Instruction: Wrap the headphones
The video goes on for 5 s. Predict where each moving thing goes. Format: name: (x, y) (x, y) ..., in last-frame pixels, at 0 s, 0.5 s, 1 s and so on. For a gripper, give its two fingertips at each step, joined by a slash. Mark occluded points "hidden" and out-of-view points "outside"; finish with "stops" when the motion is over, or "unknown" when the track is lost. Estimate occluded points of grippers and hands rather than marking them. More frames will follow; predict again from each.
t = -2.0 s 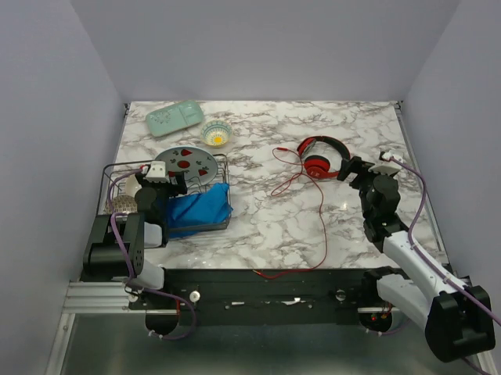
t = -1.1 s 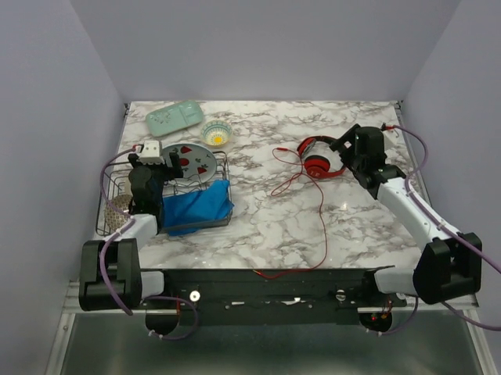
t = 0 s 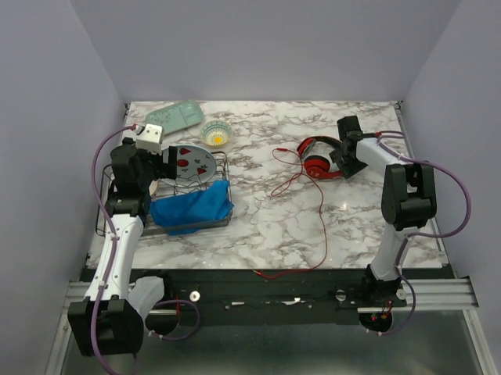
red headphones with cable: (321, 159) (319, 152) (308, 149) (264, 165) (240, 171) (238, 172) (231, 169) (216, 134) (202, 108) (203, 100) (205, 97)
robot's left gripper: (147, 151)/(175, 157) (154, 148)/(180, 157) (168, 143)/(188, 153) (203, 131)/(224, 149) (211, 142)/(227, 154) (210, 145)/(221, 153) (216, 154)/(216, 154) (183, 114)/(183, 114) (166, 87)/(166, 87) (167, 82)/(167, 82) (169, 75)/(169, 75)
robot's right gripper: (336, 163)/(345, 175) (342, 172)/(342, 172) (337, 130)/(337, 130) (273, 137)/(273, 137) (249, 141)/(249, 141) (247, 143)/(247, 143) (242, 149)/(252, 135) (266, 172)/(285, 143) (257, 189)/(272, 167) (263, 199)/(276, 176) (271, 198)/(285, 178)

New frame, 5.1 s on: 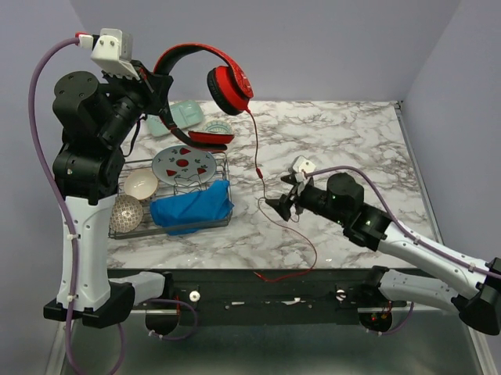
red headphones with cable: (205, 96) (206, 101) (219, 131) (243, 171) (249, 183) (252, 179) (245, 153) (230, 117) (206, 86) (157, 50) (135, 47)
robot's left gripper: (169, 75)/(169, 75) (172, 81)/(172, 81) (191, 114)/(191, 114) (223, 140)/(223, 140) (235, 151)/(235, 151) (242, 152)/(242, 152) (224, 123)/(224, 123) (201, 94)/(201, 94) (179, 79)/(179, 79) (136, 69)/(136, 69) (96, 62)/(96, 62)
robot's right gripper: (266, 199)/(280, 179) (251, 181)/(251, 181) (288, 156)/(288, 156) (290, 135)/(290, 135) (291, 122)/(291, 122) (270, 138)/(274, 135) (243, 145)/(250, 134) (243, 171)/(252, 159) (250, 179)/(250, 179) (220, 201)/(220, 201) (186, 248)/(186, 248)

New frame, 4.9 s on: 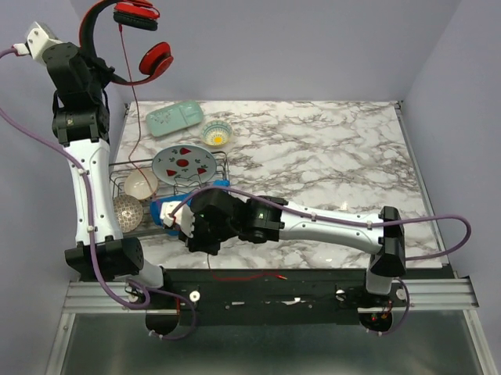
red headphones with cable: (129, 39) (161, 80) (192, 117) (204, 127) (212, 139) (223, 160) (230, 154) (235, 113) (227, 82) (223, 80) (223, 80)
robot's left gripper: (98, 60)/(98, 60) (113, 81)/(113, 81) (152, 97)/(152, 97) (170, 101)/(170, 101) (194, 118)/(194, 118) (202, 129)/(202, 129) (211, 125)/(211, 125) (212, 81)/(212, 81) (200, 60)/(200, 60) (194, 55)/(194, 55) (193, 55)/(193, 55)
robot's right gripper: (191, 248)/(191, 248) (202, 227)/(202, 227) (249, 167)/(249, 167) (316, 99)/(316, 99) (322, 78)/(322, 78) (355, 83)/(355, 83) (323, 104)/(323, 104) (238, 155)/(240, 151) (228, 171)/(234, 163) (235, 192)/(244, 181) (239, 195)/(250, 183)

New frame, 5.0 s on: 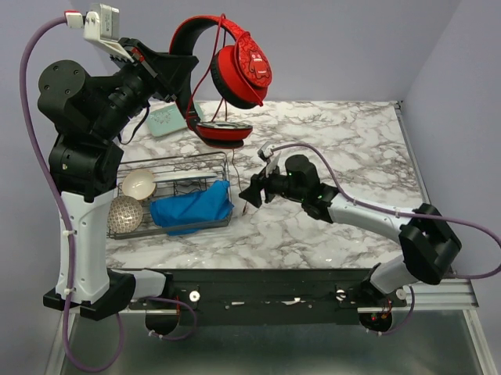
red headphones with cable: (223, 80) (222, 80) (198, 52) (174, 45) (192, 93) (217, 133) (233, 152) (237, 160) (242, 132) (239, 107) (227, 90)
robot's left gripper: (193, 55)/(193, 55) (192, 53)/(192, 53) (172, 46)/(172, 46) (132, 41)/(132, 41) (145, 76)/(145, 76) (185, 95)/(185, 95) (216, 123)/(216, 123) (218, 133)/(218, 133) (222, 91)/(222, 91) (212, 80)/(212, 80) (199, 74)/(199, 74)
robot's right gripper: (239, 195)/(250, 183) (227, 187)/(236, 178) (227, 195)/(227, 195) (197, 239)/(197, 239) (225, 209)/(225, 209) (307, 105)/(307, 105) (331, 90)/(331, 90) (305, 121)/(305, 121) (247, 142)/(249, 140) (243, 160)/(247, 156) (250, 162)/(250, 162)

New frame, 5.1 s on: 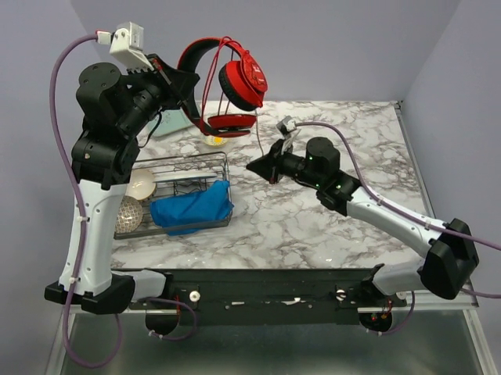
red headphones with cable: (225, 87) (215, 96) (220, 131) (240, 162) (255, 176) (276, 201) (281, 209) (279, 208) stops
robot's left gripper: (196, 74)/(196, 74) (177, 86)/(177, 86) (198, 117)/(198, 117) (221, 132)/(221, 132) (235, 149)/(235, 149) (266, 183)/(266, 183) (268, 183)/(275, 190) (264, 173)/(274, 180) (270, 183)/(274, 187) (268, 188)/(273, 192) (266, 183)/(274, 192)
robot's right gripper: (247, 165)/(247, 165) (200, 199)/(200, 199) (226, 204)/(226, 204) (269, 164)/(269, 164) (284, 167)/(284, 167) (308, 202)/(308, 202) (307, 210)/(307, 210) (301, 209)/(301, 209) (294, 209)/(296, 208) (295, 209)/(303, 205) (298, 209)/(315, 199)

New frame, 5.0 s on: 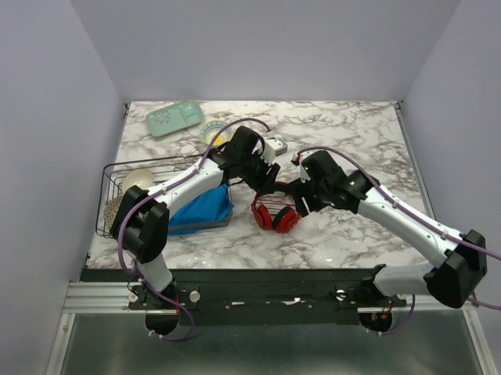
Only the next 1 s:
robot's left gripper: (266, 183)/(274, 192) (213, 138)/(235, 156) (133, 163)/(163, 172)
robot's right gripper: (298, 209)/(315, 199) (317, 184)/(342, 180) (333, 175)/(360, 178)

